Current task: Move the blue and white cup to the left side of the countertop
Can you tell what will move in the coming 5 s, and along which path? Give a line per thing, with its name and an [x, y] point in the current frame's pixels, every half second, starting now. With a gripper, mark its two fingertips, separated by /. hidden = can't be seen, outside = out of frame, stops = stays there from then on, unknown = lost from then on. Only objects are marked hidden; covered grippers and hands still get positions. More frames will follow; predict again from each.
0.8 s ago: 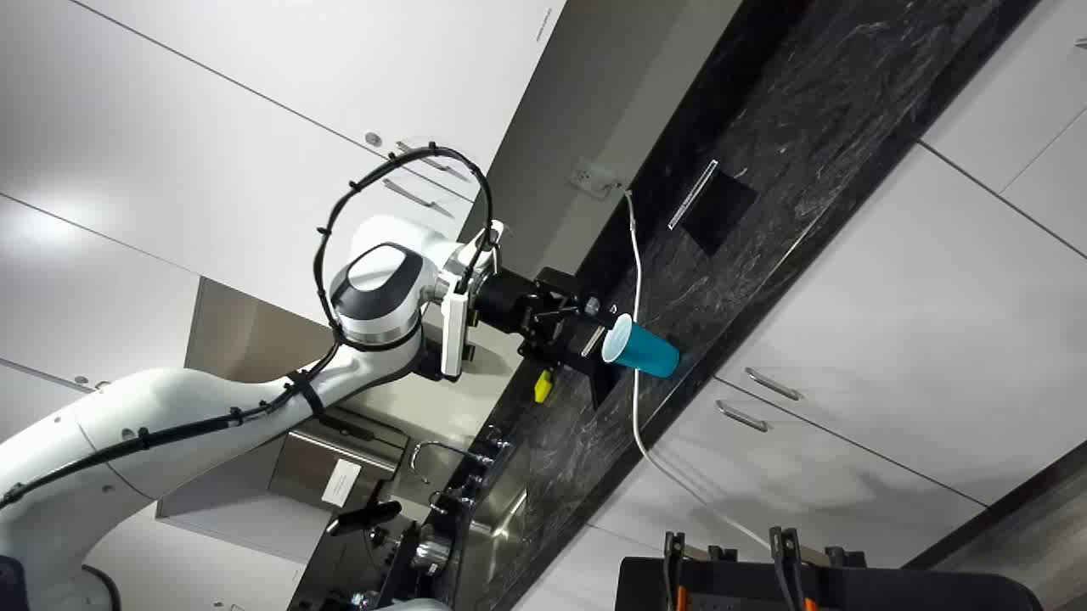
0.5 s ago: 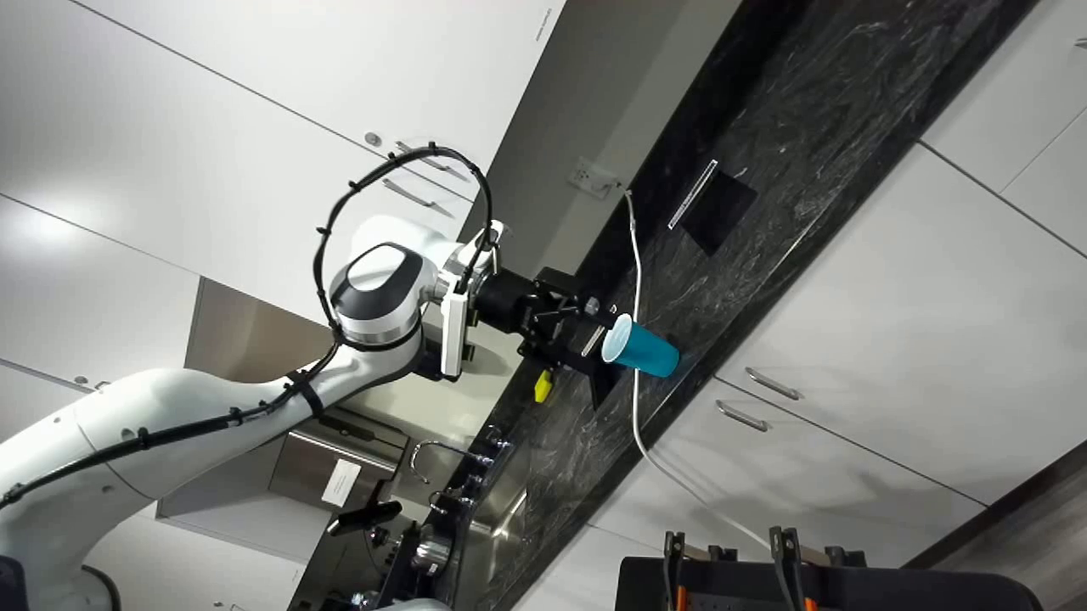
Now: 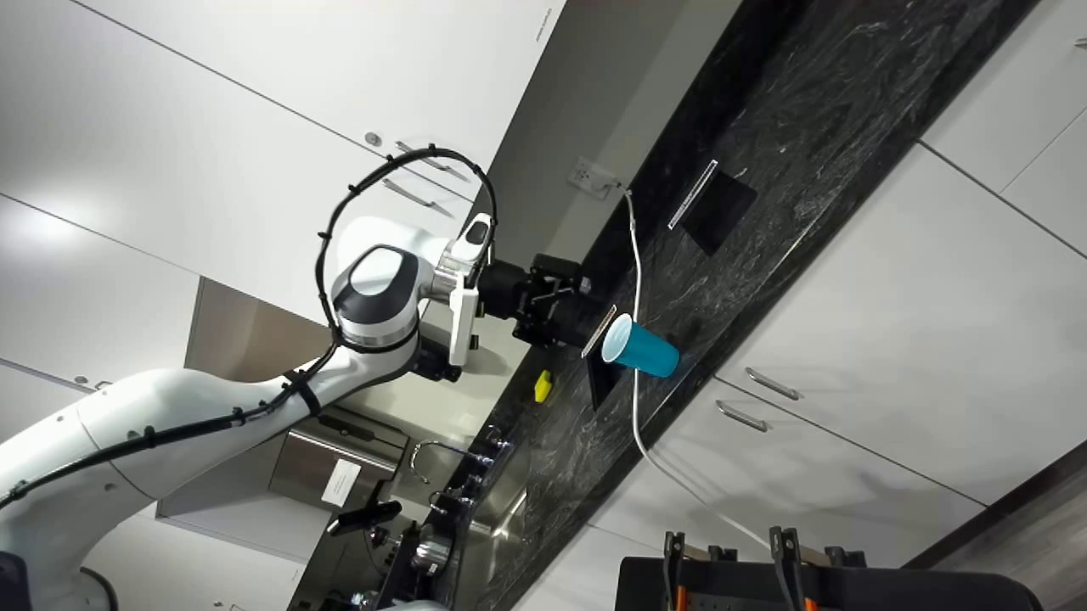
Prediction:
blue and white cup: [640, 348] [640, 348] [640, 348] [640, 348] [642, 342] [641, 331] [626, 342] [595, 377] [564, 412] [561, 426] [567, 429]
gripper: [606, 298]/[587, 340] [602, 272]/[580, 305] [624, 296]/[599, 322] [640, 305]/[614, 329] [654, 310]/[639, 325] [649, 313]/[647, 315] [606, 311]/[605, 313] [561, 357]/[560, 359] [551, 391]/[550, 393] [555, 405]/[554, 407] [557, 411]/[557, 412]

